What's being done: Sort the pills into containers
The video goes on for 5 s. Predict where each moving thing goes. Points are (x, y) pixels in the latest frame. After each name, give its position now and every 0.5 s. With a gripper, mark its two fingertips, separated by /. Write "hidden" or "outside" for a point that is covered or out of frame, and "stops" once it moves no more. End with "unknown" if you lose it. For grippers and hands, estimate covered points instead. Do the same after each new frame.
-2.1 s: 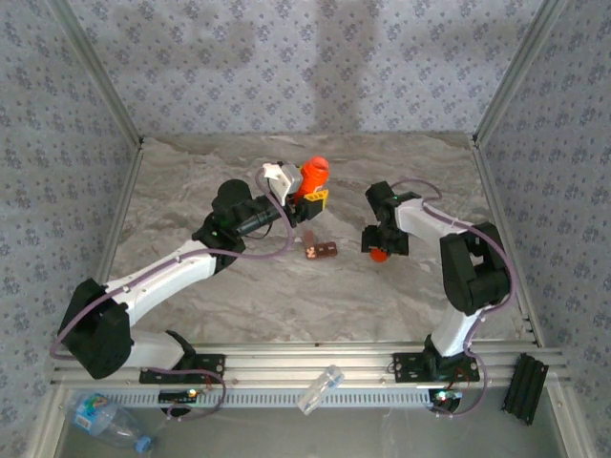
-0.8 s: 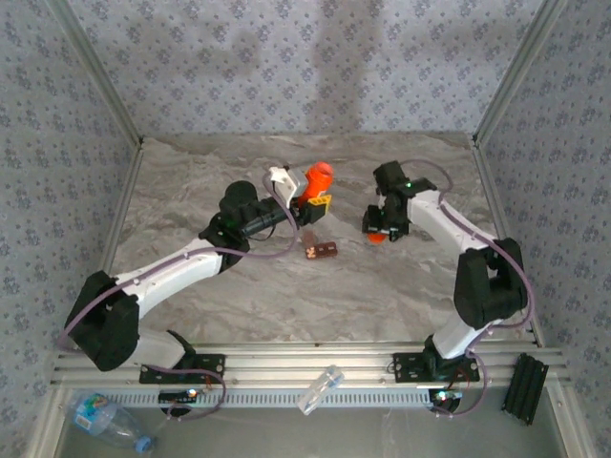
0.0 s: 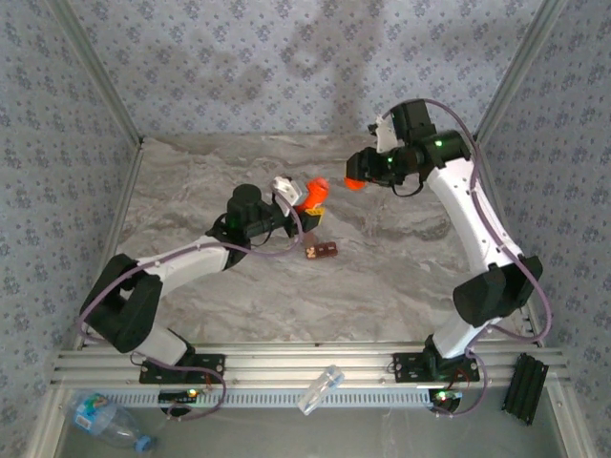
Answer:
orange pill bottle: (312, 198) (318, 202) (320, 204) (321, 205) (321, 207) (321, 205) (321, 202) (321, 198) (320, 192) (318, 185) (316, 174)
orange bottle cap: (355, 181) (347, 183) (342, 185) (338, 189) (335, 193) (332, 193) (330, 190) (330, 185) (330, 178) (327, 168) (321, 158)
robot's left gripper: (313, 194)/(323, 209) (320, 200)/(328, 216) (323, 200)/(330, 217) (322, 201)/(329, 217) (323, 203)/(329, 220) (323, 204)/(329, 220) (322, 203)/(329, 220) (324, 190)/(332, 206) (324, 187)/(333, 203) (324, 181)/(333, 196) (322, 174)/(328, 187)
robot's right gripper: (348, 175)/(362, 178) (338, 172)/(349, 173) (332, 185)/(343, 184) (329, 192)/(340, 192) (328, 195)/(338, 195) (326, 196)/(337, 196) (325, 196)/(336, 195) (321, 185)/(336, 185) (324, 174)/(345, 176) (338, 154)/(359, 159) (331, 154)/(353, 154)

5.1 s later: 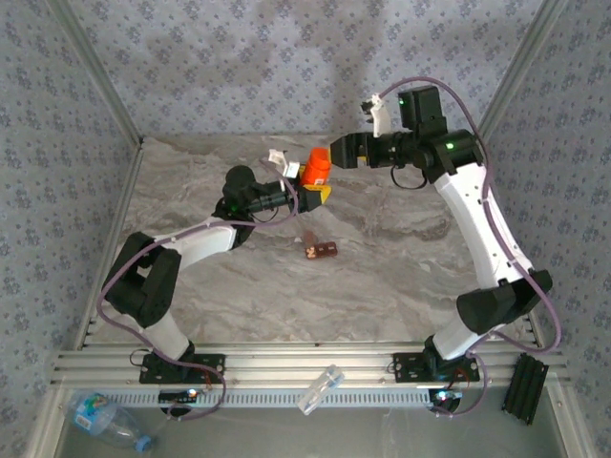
robot's left gripper: (323, 175)/(329, 187) (326, 176)/(330, 188) (326, 177)/(330, 189) (324, 175)/(330, 187) (323, 178)/(329, 190) (319, 175)/(327, 188) (314, 176)/(324, 189) (315, 170)/(326, 184) (313, 168)/(322, 181) (319, 173)/(325, 187) (320, 177)/(325, 190)
robot's right gripper: (329, 154)/(352, 153) (313, 155)/(336, 151) (314, 156)/(333, 153) (314, 156)/(327, 154) (316, 160)/(328, 157) (312, 158)/(324, 158) (310, 159)/(323, 163) (305, 155)/(329, 164) (345, 134)/(368, 142) (321, 156)/(338, 153) (314, 159)/(328, 155)

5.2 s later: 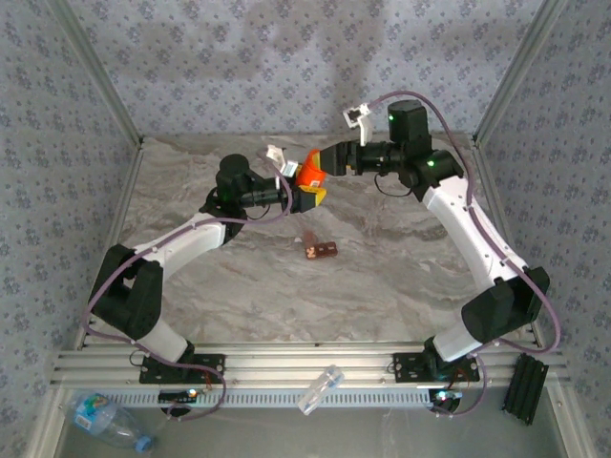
orange pill bottle: (310, 173) (309, 173) (308, 174) (308, 166) (308, 157) (313, 161) (313, 161) stops
orange bottle cap: (318, 157) (317, 157) (315, 157) (315, 150) (315, 142) (320, 147) (319, 147) (317, 147) stops
robot's left gripper: (320, 177)/(325, 191) (320, 176)/(325, 189) (315, 173)/(326, 185) (318, 171)/(329, 184) (316, 159)/(324, 173) (322, 166)/(327, 180) (323, 166)/(328, 180) (319, 166)/(325, 179) (313, 167)/(324, 179) (309, 155)/(320, 168) (318, 163)/(324, 176)
robot's right gripper: (313, 159)/(326, 156) (313, 159)/(322, 157) (309, 155)/(321, 158) (322, 150)/(344, 160) (341, 122)/(359, 126) (320, 139)/(335, 134) (314, 150)/(326, 145) (310, 149)/(320, 148) (306, 149)/(323, 153) (333, 146)/(355, 150) (319, 145)/(335, 140)

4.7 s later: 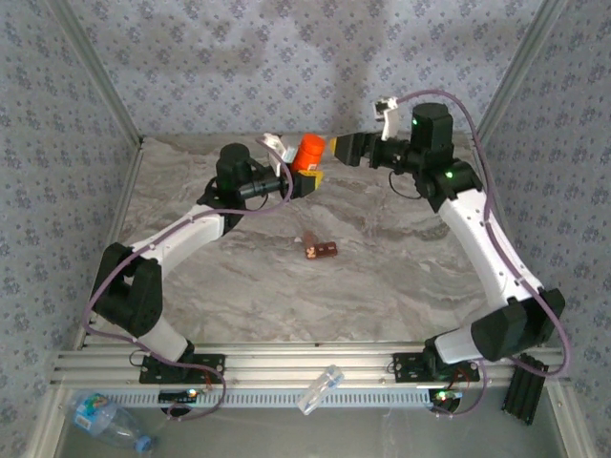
robot's right gripper: (332, 143)/(351, 141) (312, 148)/(327, 142) (311, 150)/(320, 147) (305, 147)/(318, 149) (326, 143)/(347, 147) (324, 140)/(339, 137) (313, 150)/(327, 146) (312, 152)/(321, 150) (306, 150)/(318, 152) (316, 146)/(335, 153) (325, 146)/(344, 140)

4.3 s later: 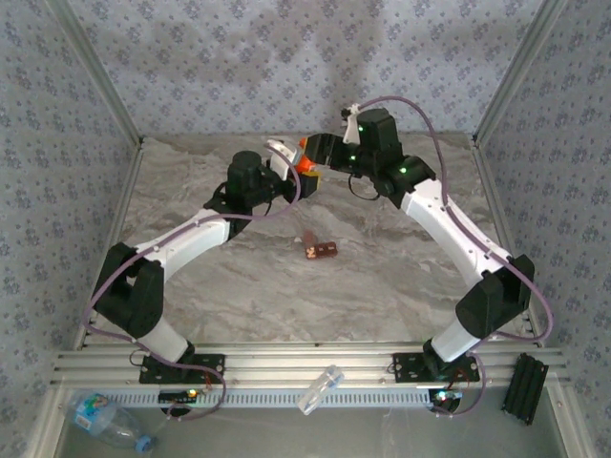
robot's left gripper: (307, 164)/(320, 174) (308, 161)/(318, 173) (320, 166)/(324, 180) (321, 172)/(325, 185) (318, 169)/(325, 182) (313, 164)/(325, 175) (311, 159)/(321, 171) (320, 166)/(324, 180) (321, 173)/(325, 186) stops
robot's right gripper: (306, 147)/(323, 152) (331, 140)/(351, 141) (320, 155)/(336, 148) (317, 156)/(329, 151) (315, 154)/(324, 152) (309, 148)/(323, 150) (341, 137)/(360, 136) (318, 142)/(335, 136) (313, 151)/(327, 145) (313, 153)/(323, 148) (312, 152)/(321, 149)

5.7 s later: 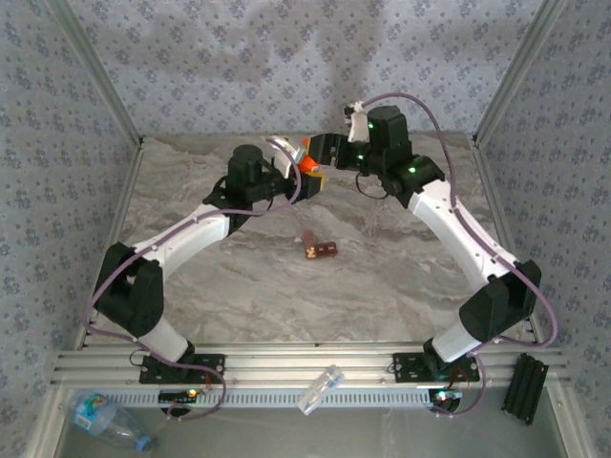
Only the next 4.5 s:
orange bottle cap: (313, 146) (308, 145) (312, 149) (315, 152) (316, 154) (314, 151) (311, 148) (314, 149) (318, 156) (320, 159)
robot's left gripper: (313, 165)/(325, 176) (313, 165)/(321, 177) (322, 173)/(324, 186) (323, 178)/(325, 191) (321, 177)/(325, 189) (313, 173)/(323, 183) (314, 166)/(323, 177) (320, 169)/(323, 183) (323, 183)/(325, 196) (322, 183)/(325, 195)
robot's right gripper: (309, 146)/(326, 149) (335, 140)/(353, 137) (317, 150)/(332, 143) (312, 156)/(325, 150) (313, 156)/(322, 152) (306, 152)/(320, 153) (335, 136)/(354, 140) (325, 149)/(341, 142) (313, 161)/(326, 154) (315, 162)/(322, 158)

